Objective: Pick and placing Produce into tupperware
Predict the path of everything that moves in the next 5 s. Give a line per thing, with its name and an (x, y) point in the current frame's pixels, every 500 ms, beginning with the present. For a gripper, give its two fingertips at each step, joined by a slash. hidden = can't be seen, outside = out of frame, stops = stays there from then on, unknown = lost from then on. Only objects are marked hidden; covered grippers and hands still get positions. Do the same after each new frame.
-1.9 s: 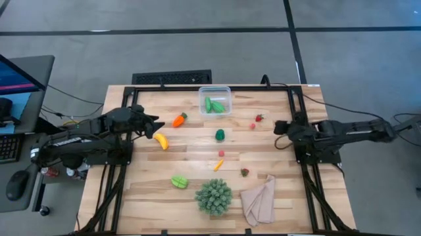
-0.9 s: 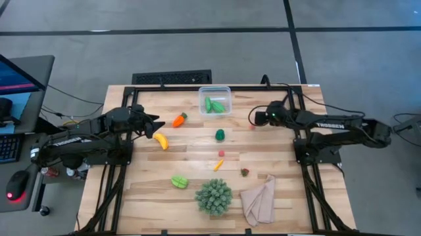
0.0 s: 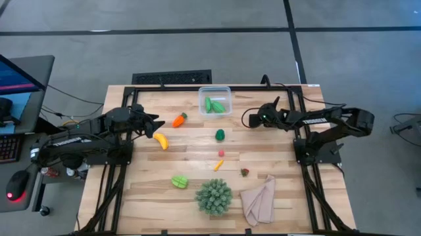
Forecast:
robot's right gripper: (254, 118)/(261, 118) (254, 118)/(260, 118) (255, 117)/(259, 117) (254, 117)/(259, 117) (248, 112)/(252, 111) (238, 99)/(242, 98) (233, 95)/(237, 93) (231, 97)/(235, 96) (228, 99)/(232, 98) (217, 100)/(221, 98) (215, 95)/(219, 93)

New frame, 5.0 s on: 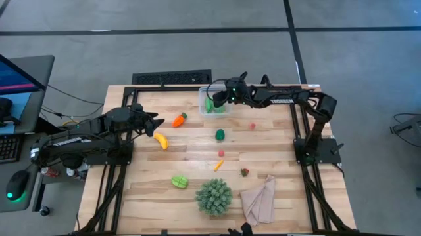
robot's left gripper: (159, 114)/(165, 119) (159, 113)/(165, 119) (159, 113)/(165, 119) (159, 113)/(165, 119) (159, 113)/(165, 119) (156, 112)/(163, 119) (163, 116)/(169, 124) (172, 118)/(179, 127) (173, 116)/(181, 124) (177, 118)/(184, 126) (178, 116)/(185, 123)
robot's right gripper: (215, 95)/(219, 93) (220, 95)/(224, 93) (221, 95)/(225, 94) (221, 97)/(225, 95) (220, 99)/(226, 97) (227, 101)/(232, 96) (237, 119)/(240, 112) (244, 133)/(248, 126) (249, 138)/(253, 132) stops

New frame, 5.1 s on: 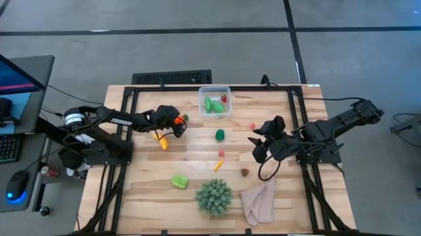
orange toy carrot: (180, 120) (180, 120) (180, 120) (181, 120) (181, 121) (180, 120) (182, 118) (191, 109) (199, 99) (204, 91) (214, 92)
robot's left gripper: (178, 116)/(184, 123) (177, 118)/(182, 125) (177, 116)/(183, 122) (180, 119)/(186, 125) (181, 119)/(186, 125) (181, 120)/(185, 124) (184, 117)/(188, 122) (195, 108)/(198, 113) (200, 91)/(204, 97) (204, 86)/(208, 91) (215, 92)/(218, 96)

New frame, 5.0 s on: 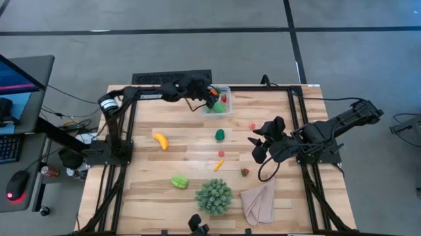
orange toy carrot: (214, 92) (216, 93) (210, 105) stops
robot's left gripper: (215, 92)/(218, 96) (216, 93)/(220, 96) (211, 95)/(215, 99) (212, 97)/(216, 101) (204, 104)/(207, 109) (197, 110)/(198, 117) (178, 115)/(180, 122) (166, 119)/(168, 125) (161, 118)/(163, 124) stops
robot's right gripper: (249, 137)/(253, 132) (249, 139)/(253, 133) (249, 138)/(253, 133) (250, 138)/(254, 133) (261, 142)/(266, 138) (263, 136)/(268, 133) (257, 138)/(261, 134) (250, 133)/(254, 130) (253, 124)/(258, 123) (252, 124)/(257, 122) (251, 128)/(254, 124)

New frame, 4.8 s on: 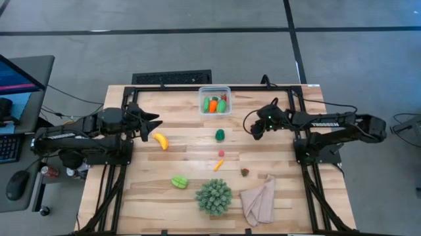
pink toy raspberry: hidden hidden (251, 127) (250, 127) (250, 127) (250, 126) (250, 125) (245, 113) (238, 101) (228, 95) (218, 90)
robot's right gripper: (251, 126)/(254, 123) (249, 128)/(253, 125) (248, 129)/(251, 124) (248, 130)/(252, 125) (246, 128)/(249, 124) (247, 127)/(248, 125) (246, 127)/(248, 125) (238, 115)/(240, 113) (235, 99)/(237, 96) (226, 95)/(228, 93) (213, 91)/(215, 89)

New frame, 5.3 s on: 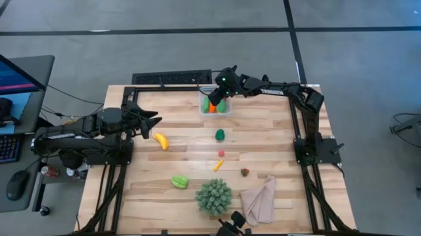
robot's left gripper: (159, 113)/(162, 118) (158, 112)/(162, 117) (158, 112)/(162, 117) (157, 114)/(161, 119) (154, 121)/(158, 127) (169, 135)/(171, 142) (157, 128)/(154, 136) (158, 131)/(155, 139) (161, 135)/(157, 142) (165, 136)/(161, 143) (165, 136)/(162, 142)
robot's right gripper: (213, 93)/(215, 91) (215, 93)/(218, 92) (214, 94)/(219, 91) (211, 97)/(216, 92) (217, 110)/(220, 102) (221, 126)/(222, 116) (222, 138)/(222, 128) (223, 144)/(224, 133) stops

